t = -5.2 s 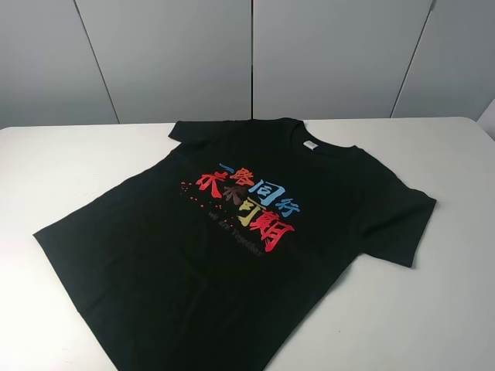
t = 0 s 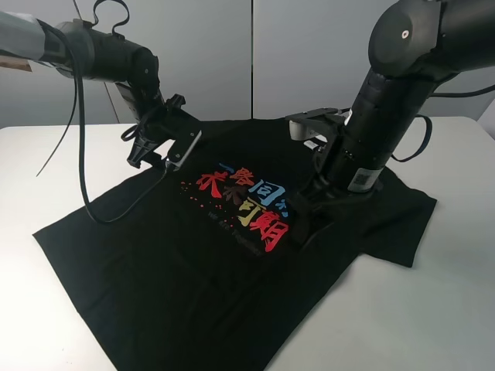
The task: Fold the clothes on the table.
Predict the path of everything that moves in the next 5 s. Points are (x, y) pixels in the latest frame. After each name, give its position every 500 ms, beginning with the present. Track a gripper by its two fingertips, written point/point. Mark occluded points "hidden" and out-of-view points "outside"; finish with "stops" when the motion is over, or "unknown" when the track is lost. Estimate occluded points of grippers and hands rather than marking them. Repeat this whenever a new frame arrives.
black printed T-shirt: (226, 235) (226, 235) (226, 235) (226, 235) (226, 235) (226, 235) (229, 236) (233, 237) stops
left gripper: (135, 167)/(163, 169) (136, 170)/(165, 173) (138, 173)/(167, 176) (139, 174)/(167, 177) (139, 173)/(168, 177) (140, 173)/(168, 176) (142, 175)/(166, 177) (144, 177)/(165, 177) (146, 179)/(163, 178) (147, 181)/(157, 181) (145, 174)/(160, 172)
right gripper: (294, 238)/(302, 250) (284, 246)/(292, 258) (273, 255)/(282, 265) (277, 262)/(290, 270) (285, 268)/(303, 273) (293, 273)/(316, 275) (302, 274)/(319, 278) (310, 274)/(321, 282) (317, 275)/(323, 284) (318, 277)/(323, 284) (318, 273)/(323, 279)

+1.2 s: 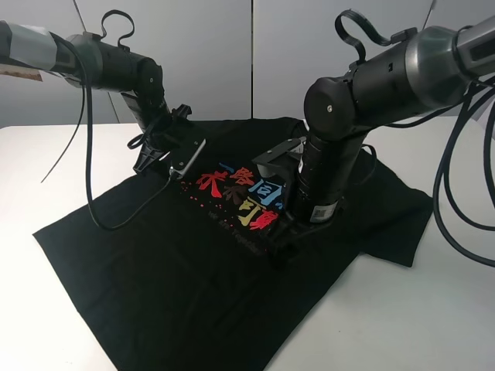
black printed T-shirt: (226, 235) (226, 235) (226, 235) (227, 235) (230, 237) (234, 238) (236, 238) (237, 237) (236, 237) stops
left gripper: (138, 174)/(167, 177) (139, 174)/(167, 177) (140, 173)/(168, 176) (141, 174)/(167, 176) (143, 176)/(166, 177) (145, 178)/(164, 178) (146, 180)/(160, 179) (147, 181)/(155, 181) (143, 167)/(166, 163) (140, 154)/(177, 147) (143, 168)/(174, 165)
right gripper: (272, 259)/(282, 269) (280, 264)/(295, 271) (288, 270)/(308, 274) (296, 274)/(317, 276) (305, 274)/(320, 280) (314, 274)/(322, 283) (317, 276)/(323, 284) (318, 278)/(323, 284) (317, 269)/(323, 274) (317, 259)/(323, 264) (319, 260)/(324, 265)

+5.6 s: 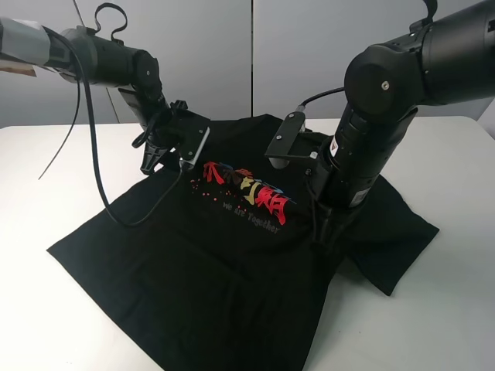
left gripper: (146, 175)/(175, 172) (148, 177)/(163, 175) (152, 172)/(162, 171) (156, 161)/(173, 158) (161, 150)/(184, 145) (162, 163)/(187, 159) (166, 168)/(190, 165) (167, 167)/(189, 165) (169, 169)/(182, 166) (171, 171)/(179, 169) (173, 172)/(177, 171)
right gripper: (319, 260)/(325, 265) (319, 260)/(324, 265) (317, 258)/(322, 263) (313, 255)/(318, 259) (309, 251)/(314, 256) (304, 245)/(310, 249) (301, 240)/(306, 245) (298, 241)/(303, 246) (294, 243)/(299, 247) stops

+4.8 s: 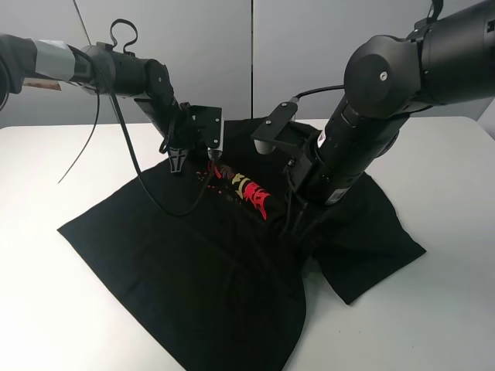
black printed T-shirt: (233, 233) (230, 235) (262, 224) (287, 193) (302, 154) (306, 111) (301, 81) (279, 146) (274, 186) (278, 194) (277, 197)
left gripper: (176, 173)/(180, 172) (167, 171)/(171, 170) (167, 147)/(173, 145) (169, 106)/(176, 104) (171, 67)/(178, 64) (168, 34)/(174, 31) (160, 15)/(166, 12) (158, 83)/(165, 80) (154, 143)/(161, 140) (157, 162)/(164, 159) (159, 161)/(166, 158)
right gripper: (290, 243)/(295, 248) (290, 243)/(295, 248) (338, 213)/(345, 216) (380, 184)/(387, 187) (402, 133)/(410, 137) (406, 87)/(414, 91) (403, 63)/(412, 68) (392, 123)/(402, 128) (397, 196)/(406, 200) (393, 192)/(402, 196) (375, 191)/(383, 194)

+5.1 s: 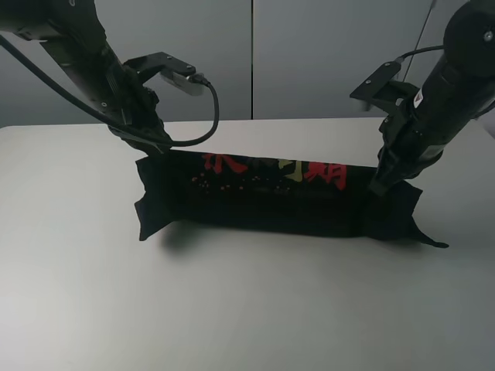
left gripper: (159, 160)/(166, 157) (166, 153)/(174, 149) (161, 147)/(173, 151) (127, 171)/(164, 174) (116, 186)/(155, 185) (113, 197)/(150, 195) (116, 202)/(151, 198) stops
right gripper: (371, 192)/(379, 195) (353, 181)/(360, 185) (347, 177)/(365, 183) (358, 198)/(408, 194) (352, 210)/(405, 201) (356, 205)/(406, 202) (361, 194)/(407, 197) (364, 202)/(410, 204) (365, 212)/(408, 214) (363, 216)/(403, 220) (360, 216)/(397, 219)

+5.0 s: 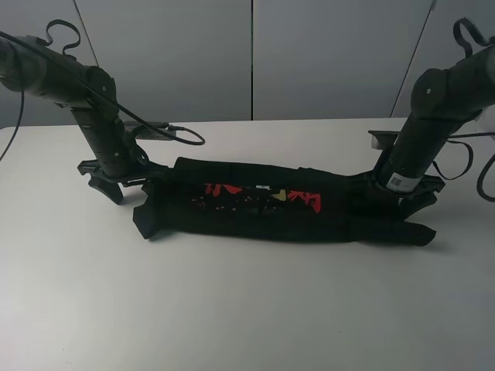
black printed T-shirt: (276, 202) (275, 202) (273, 202) (272, 202) (270, 198) (249, 196) (228, 194) (209, 193) (205, 198) (203, 201) (199, 201)
right gripper: (360, 216)/(398, 219) (359, 216)/(383, 218) (357, 216)/(365, 218) (357, 214)/(364, 216) (353, 196)/(360, 198) (302, 178)/(309, 181) (251, 161)/(257, 165) (205, 147)/(210, 153) (190, 164)/(194, 169) (186, 178)/(190, 183) (172, 186)/(177, 192)

